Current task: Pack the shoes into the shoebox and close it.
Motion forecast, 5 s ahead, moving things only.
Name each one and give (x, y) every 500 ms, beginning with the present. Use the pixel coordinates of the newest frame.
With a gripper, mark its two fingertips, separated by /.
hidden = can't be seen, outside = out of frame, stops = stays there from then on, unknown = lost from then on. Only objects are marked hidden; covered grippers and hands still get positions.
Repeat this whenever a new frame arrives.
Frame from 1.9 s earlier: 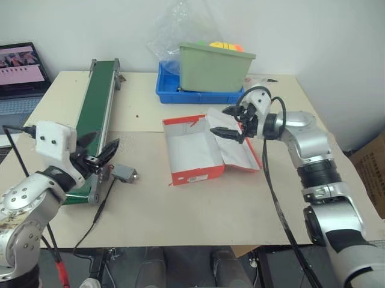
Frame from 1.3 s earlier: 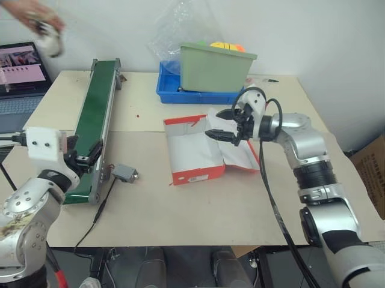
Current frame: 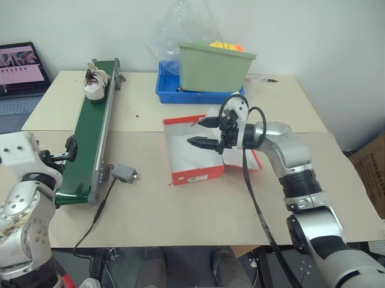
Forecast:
white and brown sneaker: (96, 84) (93, 104) (87, 123) (85, 139) (135, 87) (183, 78) (186, 88) (188, 86) (193, 110) (194, 128) (194, 140)
left gripper: (37, 142)/(73, 136) (48, 143)/(80, 138) (58, 147)/(87, 143) (70, 151)/(89, 148) (113, 108)/(136, 106) (158, 99)/(180, 100) (165, 107)/(186, 109) (166, 108)/(188, 109) (114, 109)/(144, 107) (109, 111)/(140, 109) (107, 115)/(139, 112)
right gripper: (187, 140)/(197, 122) (181, 144)/(191, 125) (181, 145)/(190, 125) (183, 143)/(194, 124) (194, 59)/(199, 74) (192, 65)/(196, 88) (191, 67)/(192, 86) (195, 76)/(194, 87) (194, 101)/(195, 105) (188, 109)/(193, 109) (180, 109)/(188, 105)

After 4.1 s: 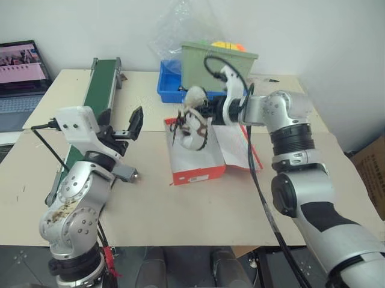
white and brown sneaker: (194, 119) (194, 131) (194, 143) (193, 152) stops
left gripper: (110, 109)/(141, 106) (108, 112)/(140, 109) (107, 115)/(139, 112) (98, 118)/(132, 114) (60, 117)/(99, 114) (19, 127)/(60, 122) (5, 137)/(45, 131) (3, 134)/(36, 128) (0, 130)/(27, 124) (3, 132)/(32, 126) (8, 133)/(42, 128)
right gripper: (194, 110)/(196, 113) (187, 109)/(192, 108) (179, 109)/(187, 104) (171, 105)/(183, 97) (165, 99)/(181, 88) (168, 124)/(174, 102) (167, 134)/(170, 111) (167, 138)/(171, 115) (168, 138)/(174, 117) (169, 138)/(176, 120) (167, 140)/(175, 122)

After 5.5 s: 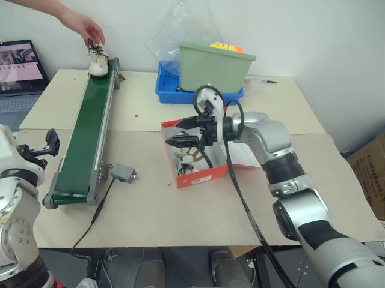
white and brown sneaker: (98, 60) (94, 75) (91, 91) (84, 110) (78, 134) (88, 134) (132, 93) (152, 76) (156, 78) (165, 78) (166, 72)
left gripper: (13, 134)/(52, 129) (21, 137)/(59, 133) (27, 142)/(64, 138) (44, 137)/(78, 133) (52, 141)/(82, 136) (72, 138)/(89, 135) (115, 103)/(131, 98) (136, 91)/(151, 84) (139, 92)/(155, 85) (149, 93)/(164, 86) (148, 88)/(163, 80)
right gripper: (165, 141)/(174, 125) (160, 146)/(170, 129) (154, 152)/(164, 135) (154, 155)/(164, 137) (154, 154)/(165, 137) (155, 145)/(166, 131) (157, 106)/(162, 110) (171, 86)/(175, 93) (171, 86)/(175, 94) (167, 88)/(172, 97) (165, 93)/(169, 99)

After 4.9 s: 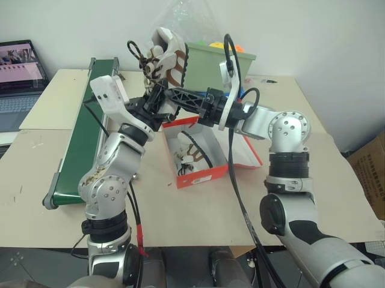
white and brown sneaker: (192, 152) (192, 152) (192, 152) (192, 152) (192, 152) (192, 152) (194, 154) (194, 155) (197, 147) (199, 148) (204, 149)
white and brown sneaker: (167, 72) (163, 72) (160, 73) (173, 91) (189, 131) (188, 139) (183, 148) (176, 151) (189, 131) (192, 143) (200, 150)
red shoebox with hinged lid: (208, 149) (208, 149) (208, 149) (208, 149) (208, 149) (208, 149) (209, 151) (209, 152) (210, 141) (211, 144) (216, 145)
left gripper: (149, 88)/(164, 80) (145, 88)/(162, 81) (141, 88)/(161, 81) (103, 106)/(120, 104) (97, 110)/(116, 107) (99, 119)/(117, 116) (95, 127)/(114, 124) (98, 133)/(116, 128) (100, 125)/(119, 121) (103, 125)/(122, 121) (101, 130)/(120, 126)
right gripper: (165, 92)/(169, 99) (165, 94)/(169, 99) (165, 97)/(169, 100) (180, 109)/(183, 112) (197, 142)/(200, 143) (196, 149)/(199, 151) (191, 158)/(194, 159) (186, 160)/(189, 160) (199, 138)/(202, 139) (202, 151)/(205, 150) (210, 157)/(211, 155)

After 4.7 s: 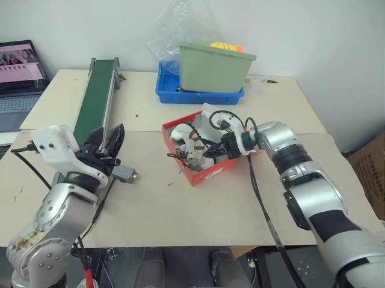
white and brown sneaker: (200, 149) (207, 150) (211, 150) (212, 149) stops
white and brown sneaker: (192, 147) (205, 152) (212, 153) (215, 151) (217, 150) stops
red shoebox with hinged lid: (211, 145) (219, 145) (224, 145) (225, 144) (227, 143) stops
left gripper: (103, 127)/(122, 124) (99, 131)/(119, 127) (99, 131)/(120, 128) (102, 129)/(122, 126) (104, 127)/(125, 124) (109, 123)/(130, 120) (114, 119)/(134, 116) (113, 120)/(133, 117) (112, 121)/(133, 118) (112, 118)/(133, 116) (127, 118)/(147, 119)
right gripper: (202, 155)/(205, 154) (215, 159)/(215, 155) (223, 161)/(221, 155) (226, 161)/(223, 153) (230, 161)/(226, 151) (222, 151)/(221, 145) (213, 142)/(215, 140) (204, 147)/(206, 145) (199, 146)/(200, 143) (199, 152)/(200, 149) (219, 140)/(221, 138)

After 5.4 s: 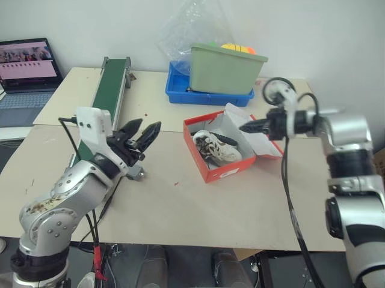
white and brown sneaker: (217, 148) (212, 147) (209, 147) (209, 147) (209, 147) hidden hidden hidden hidden hidden hidden
red shoebox with hinged lid: (228, 143) (223, 143) (220, 142) (224, 134) (223, 132) (212, 143) (208, 146) (207, 148) (206, 149) (208, 146) (209, 145)
left gripper: (143, 119)/(161, 122) (166, 140)/(179, 153) (158, 139)/(170, 154) (160, 138)/(172, 153) (165, 140)/(177, 155) (169, 145)/(182, 158) (157, 146)/(172, 157) (140, 145)/(157, 154) (128, 144)/(147, 150) (135, 142)/(153, 150) (142, 149)/(158, 159)
right gripper: (239, 128)/(241, 127) (263, 164)/(265, 163) (252, 167)/(254, 166) (264, 146)/(266, 144) (259, 136)/(261, 133) (223, 145)/(226, 144) (209, 150)/(210, 148) (205, 153)/(204, 151) (201, 152)/(200, 149) (202, 134)/(203, 131) (222, 145)/(226, 133)

